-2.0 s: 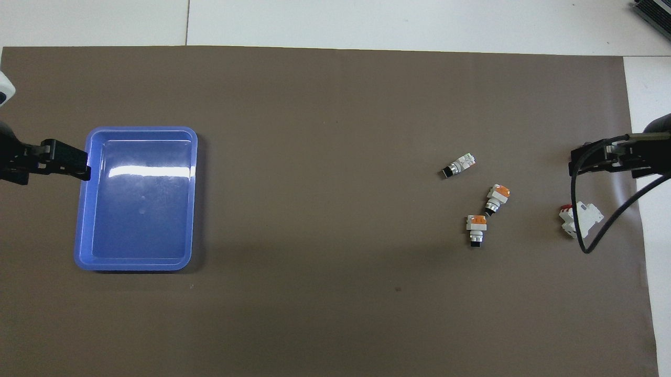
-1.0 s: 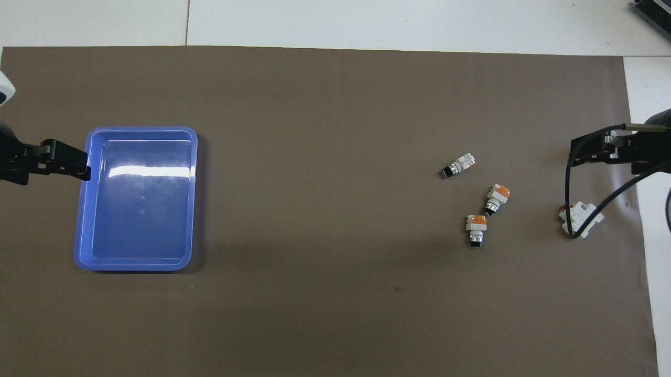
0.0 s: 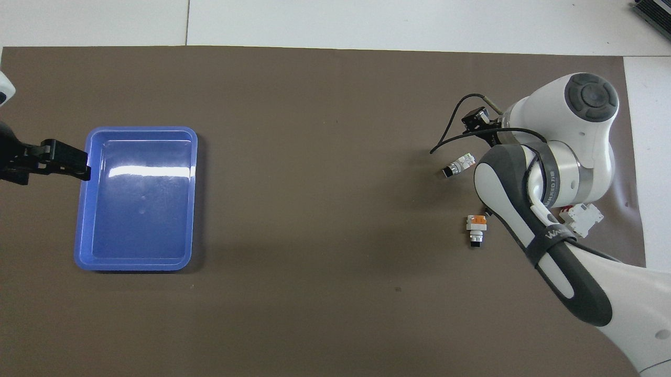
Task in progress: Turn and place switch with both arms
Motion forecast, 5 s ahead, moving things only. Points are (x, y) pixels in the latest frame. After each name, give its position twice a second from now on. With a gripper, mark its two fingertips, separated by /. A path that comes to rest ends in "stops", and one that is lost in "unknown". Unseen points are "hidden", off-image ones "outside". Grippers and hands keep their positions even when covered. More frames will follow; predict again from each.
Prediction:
white rotary switch with black knob: (458, 164) (458, 164) (458, 164) (459, 166) (452, 160) (414, 147) (361, 158) (307, 172) (269, 181) stops
robot's left gripper: (85, 173)/(25, 177) (85, 173)/(25, 177) (85, 173)/(25, 177) (91, 173)/(32, 176) (91, 180)/(33, 184) (106, 173)/(55, 181) (161, 165)/(130, 181) (249, 170)/(224, 181) (251, 174)/(233, 182) (253, 175)/(239, 180) (263, 180)/(249, 183)
robot's right gripper: (486, 165)/(462, 134) (476, 171)/(456, 140) (474, 174)/(454, 144) (468, 176)/(455, 156) (449, 161)/(444, 149) (370, 154)/(368, 139) (294, 186)/(293, 169) (268, 201)/(267, 184) (271, 193)/(271, 176) stops

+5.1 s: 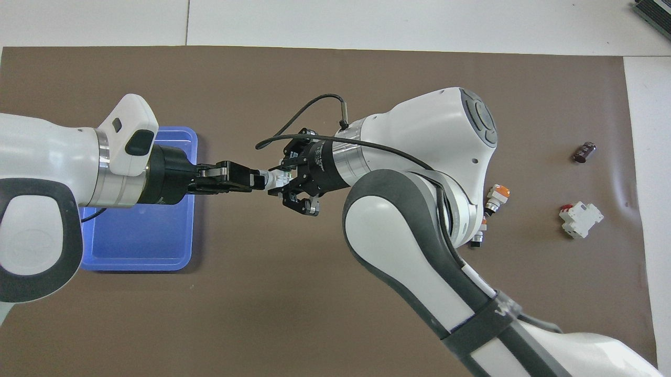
robot's left gripper: (262, 181)/(250, 184) (258, 182)/(253, 183) (258, 182)/(255, 183) (262, 177)/(255, 178) (263, 172)/(255, 174) (265, 172)/(258, 173) (263, 172)/(260, 173) stops

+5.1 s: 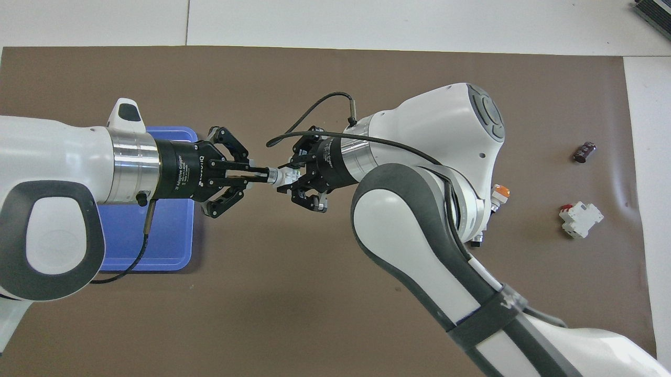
white rotary switch with black knob: (280, 176) (245, 176) (210, 175) (176, 175) (131, 188) (108, 205) (109, 217) (123, 225) (133, 236) stops
robot's left gripper: (264, 167)/(264, 173) (264, 165)/(264, 171) (237, 158)/(237, 163) (161, 169)/(159, 173) (98, 186)/(93, 187) (93, 202)/(89, 202) (97, 208)/(87, 206) (105, 176)/(87, 171) (106, 173)/(87, 168) (67, 183)/(21, 173) (76, 180)/(18, 172)
robot's right gripper: (281, 187)/(281, 170) (280, 186)/(281, 169) (278, 206)/(278, 159) (316, 202)/(298, 150) (429, 148)/(388, 119) (546, 145)/(493, 132) (644, 175)/(585, 163) (643, 181)/(585, 169) stops

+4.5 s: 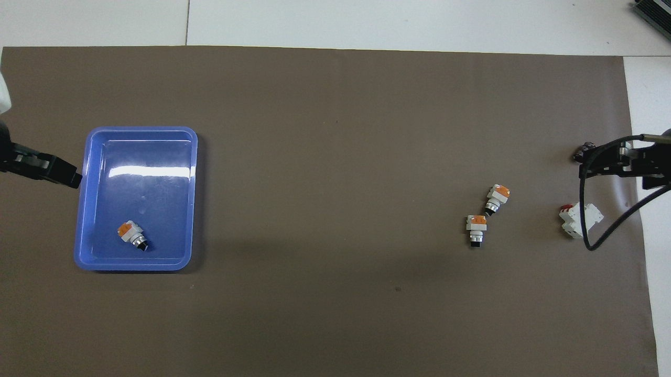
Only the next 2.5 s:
robot's left gripper: (66, 184)/(18, 173) (77, 180)/(19, 172) (81, 185)/(22, 178) (78, 172)/(18, 165) (82, 172)/(22, 166) (98, 172)/(39, 169)

